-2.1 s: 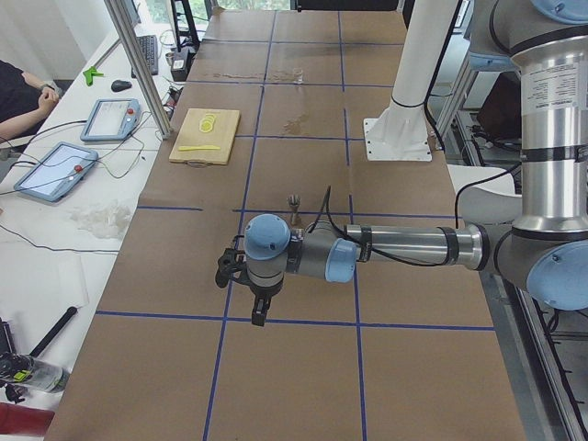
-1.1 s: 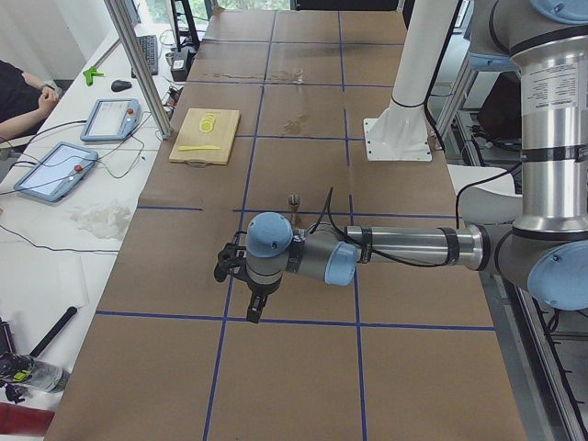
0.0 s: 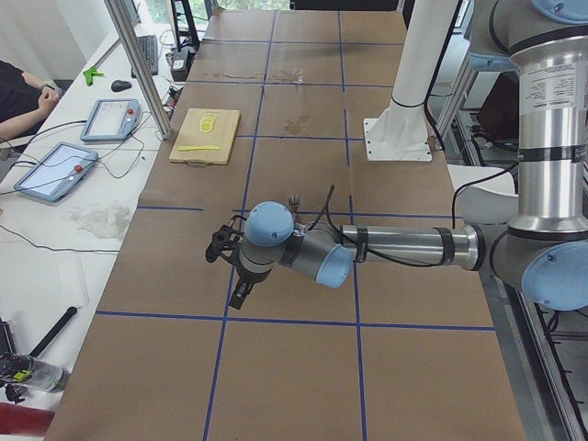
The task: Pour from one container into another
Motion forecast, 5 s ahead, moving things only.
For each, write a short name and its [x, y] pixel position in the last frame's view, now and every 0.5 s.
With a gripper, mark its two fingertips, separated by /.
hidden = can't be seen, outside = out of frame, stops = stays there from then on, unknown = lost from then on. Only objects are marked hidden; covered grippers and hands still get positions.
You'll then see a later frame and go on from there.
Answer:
robot's left gripper: [239, 303]/[254, 274] [216, 289]/[238, 264] [208, 269]/[231, 246] [216, 237]/[240, 217] [234, 213]/[252, 192] [257, 202]/[271, 181] [274, 197]/[285, 177] [288, 207]/[297, 187] [290, 211]/[299, 193] [290, 215]/[298, 197] [289, 218]/[298, 201]

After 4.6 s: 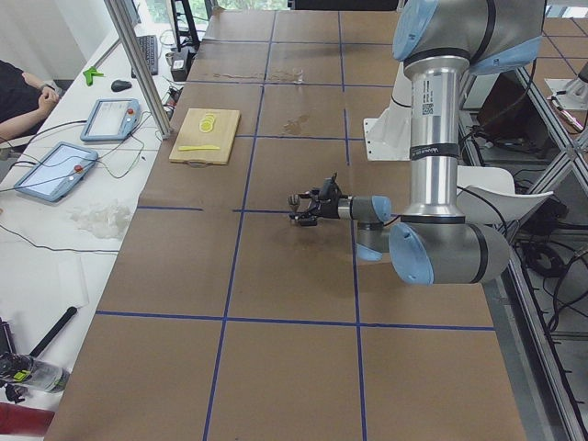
steel jigger: [294, 209] [294, 209] [294, 209] [294, 209] [294, 208] [295, 208] [296, 205] [299, 199] [301, 192] stops
robot's left gripper: [289, 216]/[298, 198] [289, 219]/[298, 201] [289, 219]/[295, 205] [289, 218]/[294, 207] [289, 218]/[294, 208] [290, 215]/[292, 211] [294, 210]/[296, 206] [297, 197]/[300, 193] stops

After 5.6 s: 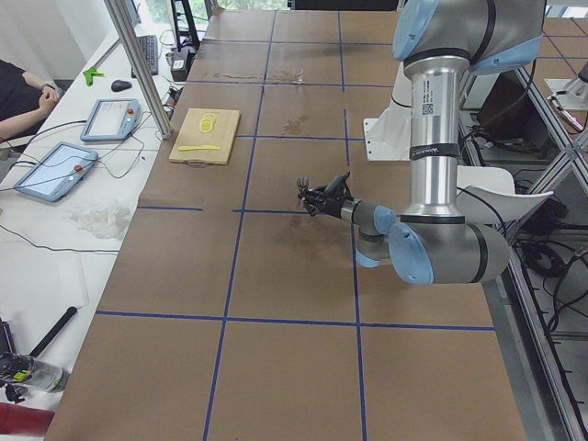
steel jigger: [302, 192] [300, 181] [299, 170] [298, 164] hidden hidden hidden hidden hidden hidden hidden
robot's left gripper: [298, 196]/[301, 192] [300, 190]/[304, 187] [295, 181]/[300, 179] [287, 152]/[292, 151] [272, 130]/[277, 131] [263, 119]/[268, 120] [272, 112]/[277, 112] [277, 107]/[282, 108] stops
robot's right gripper: [289, 10]/[286, 2] [289, 10]/[286, 2] [288, 9]/[286, 2] [288, 9]/[286, 2] [288, 10]/[287, 2] [289, 10]/[287, 2] [288, 9]/[287, 2] [286, 7]/outside [286, 12]/[288, 6] [287, 35]/[291, 29] [294, 56]/[298, 48]

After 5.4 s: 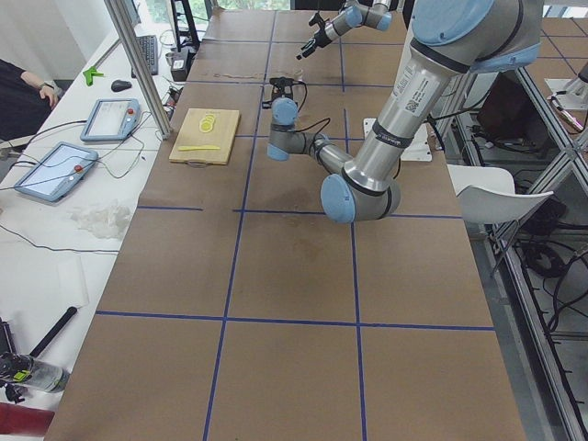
robot's right gripper: [297, 60]/[301, 52] [298, 66]/[301, 58] [297, 70]/[301, 61] [298, 72]/[301, 62] [297, 79]/[300, 68] [297, 78]/[300, 67] [297, 81]/[300, 69] [296, 82]/[299, 71] [296, 82]/[298, 73] stops

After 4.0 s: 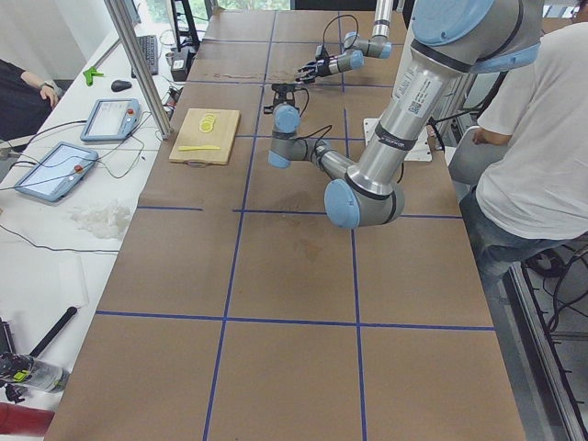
small clear glass cup: [298, 76] [298, 76] [298, 75] [296, 72] [291, 66] [286, 64] [281, 65] [279, 66] [280, 68] stops
robot's right gripper: [296, 82]/[298, 73] [295, 82]/[297, 74] [295, 81]/[296, 75] [292, 77]/[294, 71] [289, 70]/[289, 63] [285, 71]/[283, 64] [278, 72]/[276, 64] [274, 75]/[273, 66] [275, 77]/[273, 67] [278, 80]/[275, 69] [281, 82]/[278, 71]

